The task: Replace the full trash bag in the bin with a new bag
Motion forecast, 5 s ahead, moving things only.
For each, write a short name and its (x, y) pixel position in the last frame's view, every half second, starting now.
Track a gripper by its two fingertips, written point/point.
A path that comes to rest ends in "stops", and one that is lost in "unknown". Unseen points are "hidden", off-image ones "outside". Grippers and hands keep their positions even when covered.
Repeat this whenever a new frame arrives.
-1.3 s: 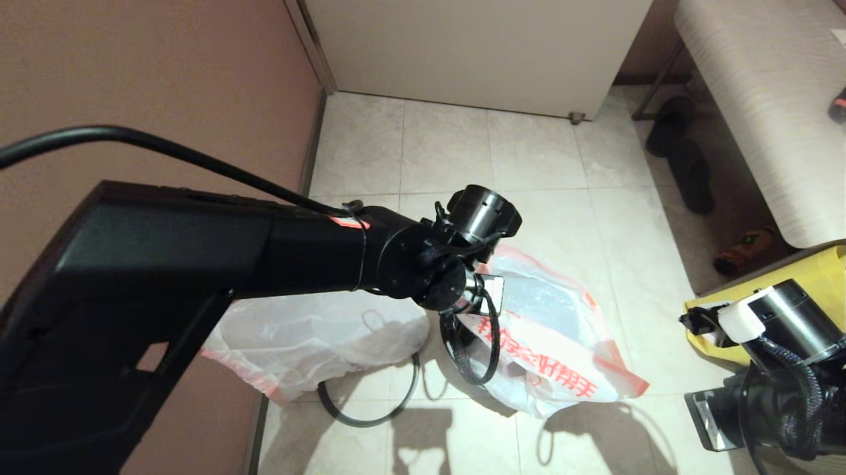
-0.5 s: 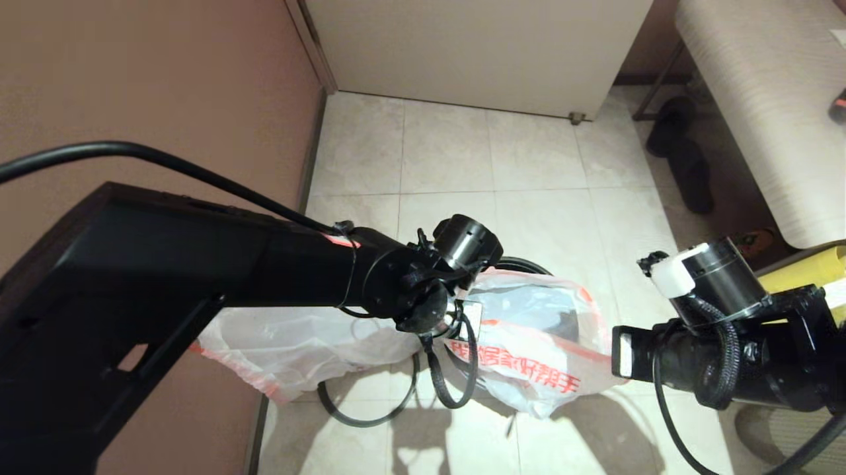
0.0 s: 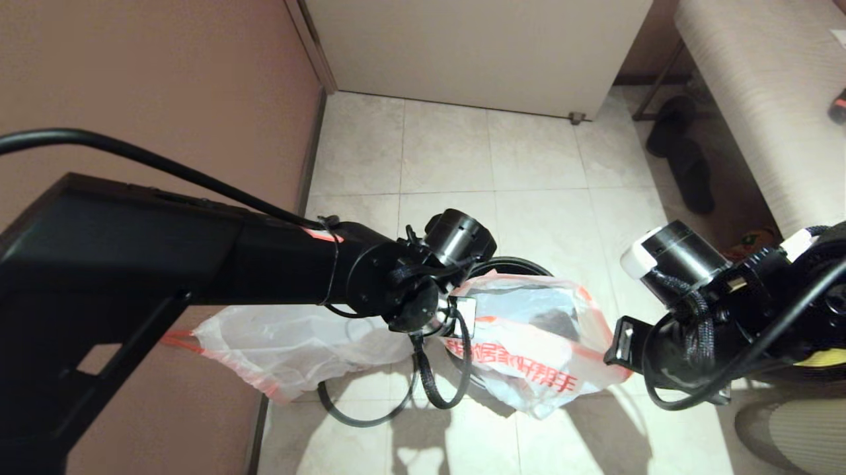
white plastic bag with red print: (529, 343) (527, 344) (526, 344) (525, 342) (527, 328) (515, 333) (508, 355) (509, 338) (511, 321) (512, 306) (502, 317)
black round trash bin: (506, 336) (506, 336) (506, 336) (506, 336) (505, 332) (505, 331) (505, 331) (506, 316) (508, 302) (509, 288) (509, 288)
robot's left gripper: (440, 319)/(441, 319) (436, 316)/(437, 316) (434, 314)/(435, 314) (432, 308)/(433, 309) (433, 280)/(434, 280) (420, 323)/(421, 324) (411, 368)/(412, 369) (408, 350)/(408, 350) (416, 316)/(417, 317) (416, 310)/(423, 311) (393, 325)/(428, 330)
robot's right gripper: (607, 357)/(652, 375) (598, 344)/(658, 380) (585, 369)/(647, 404) (601, 404)/(604, 406) (611, 344)/(612, 345) (603, 352)/(605, 352) (600, 384)/(602, 384) (586, 372)/(587, 373) (600, 334)/(601, 334) (584, 323)/(596, 326) (570, 354)/(615, 359)

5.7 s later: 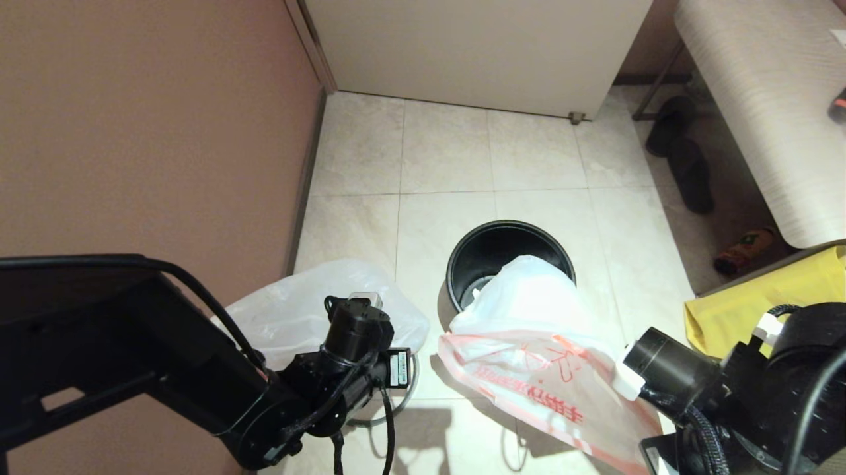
white plastic bag with red print: (545, 363) (531, 341) (518, 318) (510, 303) (515, 303) (519, 303) (523, 307) (527, 315) (531, 322) stops
black round trash bin: (509, 288) (509, 288) (509, 288) (509, 288) (509, 288) (509, 288) (510, 293) (513, 302) (515, 311) stops
robot's left gripper: (373, 351)/(405, 352) (403, 364)/(404, 364) (411, 371)/(412, 371) (415, 343)/(420, 343) (426, 298)/(461, 295) (441, 317)/(487, 314) (447, 309)/(494, 304) (453, 310)/(471, 308) (457, 311)/(463, 310) stops
robot's right gripper: (655, 468)/(698, 459) (612, 417)/(613, 417) (593, 335)/(594, 335) (593, 330)/(594, 329) (586, 324)/(587, 324) (586, 313)/(587, 312) (585, 309)/(586, 309) (586, 312)/(588, 312) (617, 343)/(618, 343) (606, 325)/(608, 325) (594, 336)/(635, 343)

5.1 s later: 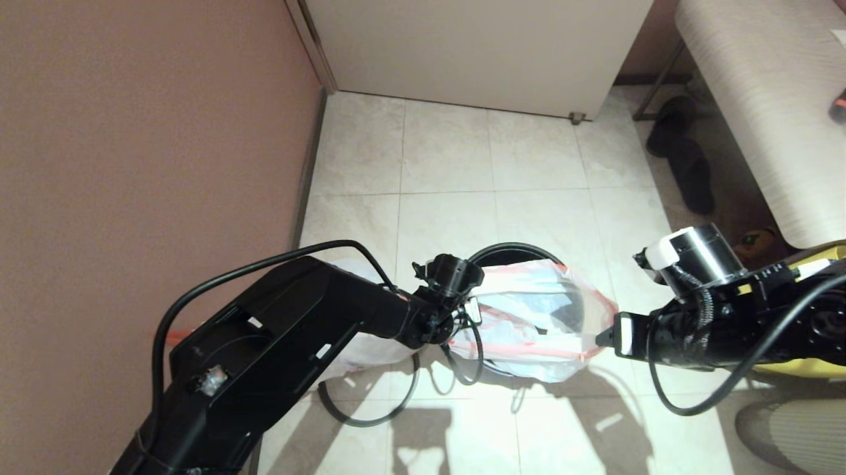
white plastic bag with red print: (529, 322) (535, 322) (523, 301) (518, 296) (516, 293) (516, 294) (513, 297) (511, 300) (509, 302) (506, 300) (501, 292)
black round trash bin: (516, 313) (516, 310) (504, 293) (500, 288) (497, 286) (497, 286) (497, 286) (497, 286) (497, 286) (496, 284) (493, 278)
robot's left gripper: (452, 313)/(457, 312) (450, 308)/(456, 306) (437, 308)/(442, 306) stops
robot's right gripper: (599, 338)/(645, 346) (628, 338)/(693, 342) (595, 312)/(660, 322) (589, 315)/(606, 318) (583, 317)/(584, 317) (564, 282)/(565, 282) (553, 315)/(554, 315) (554, 337)/(555, 337) (554, 345)/(555, 345) (545, 328)/(546, 328) (556, 292)/(557, 293)

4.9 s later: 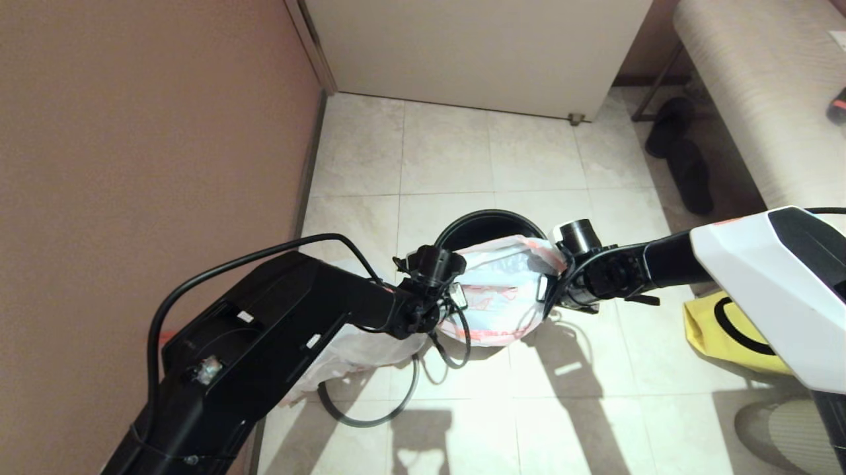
white plastic bag with red print: (501, 290) (503, 305) (512, 318) (520, 326) (519, 321) (518, 320) (522, 328) stops
black round trash bin: (492, 276) (500, 289) (508, 302) (516, 309) (517, 305) (518, 304) (516, 311) stops
robot's left gripper: (436, 304)/(443, 302) (440, 308)/(445, 307) (448, 316)/(453, 314) (454, 322)/(459, 321) (454, 310)/(460, 309) (456, 313)/(461, 312) (457, 320)/(462, 319) stops
robot's right gripper: (553, 296)/(554, 297) (572, 269)/(573, 269) (571, 251)/(572, 251) (573, 261)/(574, 261) (578, 271)/(579, 271) (573, 270)/(574, 270) (566, 268)/(569, 267) (530, 277)/(557, 265) (517, 289)/(549, 269) (514, 283)/(550, 261) (512, 295)/(546, 272)

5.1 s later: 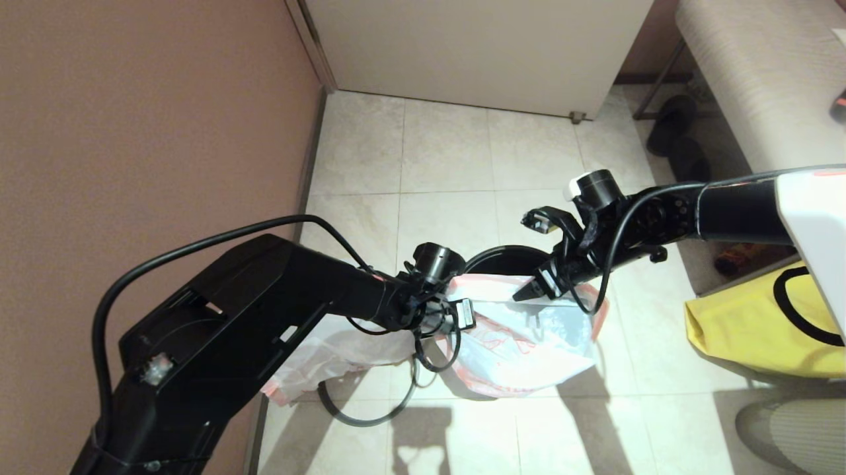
white plastic bag with red print: (521, 332) (520, 328) (520, 323) (519, 319) (516, 318) (513, 317) (510, 314) (506, 308) (502, 301) (502, 292) (502, 288)
black round trash bin: (514, 317) (516, 319) (519, 322) (521, 324) (517, 321) (513, 318) (510, 315) (507, 310) (503, 305) (501, 296) (500, 292)
robot's left gripper: (456, 324)/(461, 323) (456, 324)/(461, 323) (457, 328)/(463, 327) (459, 333)/(465, 333) (460, 330)/(466, 329) (453, 316)/(458, 315) (445, 302)/(450, 300) (437, 296)/(442, 294) stops
robot's right gripper: (514, 295)/(544, 275) (529, 285)/(529, 285) (529, 246)/(530, 246) (537, 219)/(537, 219) (561, 224)/(562, 224) (567, 250)/(568, 250) (561, 253)/(562, 253) (546, 242)/(547, 241) (560, 238)/(561, 237) (571, 235)/(571, 235) (565, 252)/(566, 252)

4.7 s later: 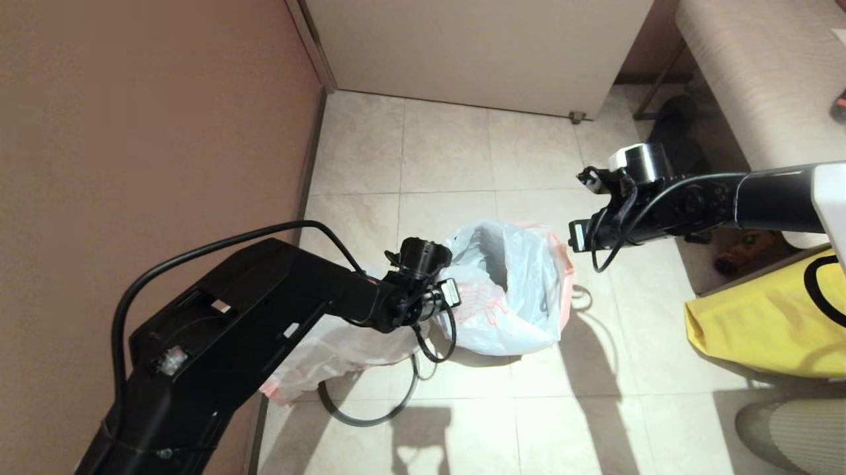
robot's left gripper: (438, 297)/(443, 295) (438, 296)/(443, 295) (437, 297)/(442, 296) (438, 298)/(443, 297) (437, 298)/(442, 296) (437, 296)/(442, 295) (439, 292)/(444, 290) (436, 305)/(467, 298) (425, 271)/(464, 260) (398, 208)/(399, 208) (395, 201)/(396, 200)
robot's right gripper: (572, 240)/(573, 240) (558, 252)/(559, 252) (566, 256)/(567, 256) (568, 270)/(569, 269) (556, 276)/(557, 276) (560, 277)/(561, 277) (586, 267)/(587, 267) (582, 254)/(583, 254) (545, 240)/(546, 240) (500, 269)/(501, 268) (508, 265)/(518, 261)

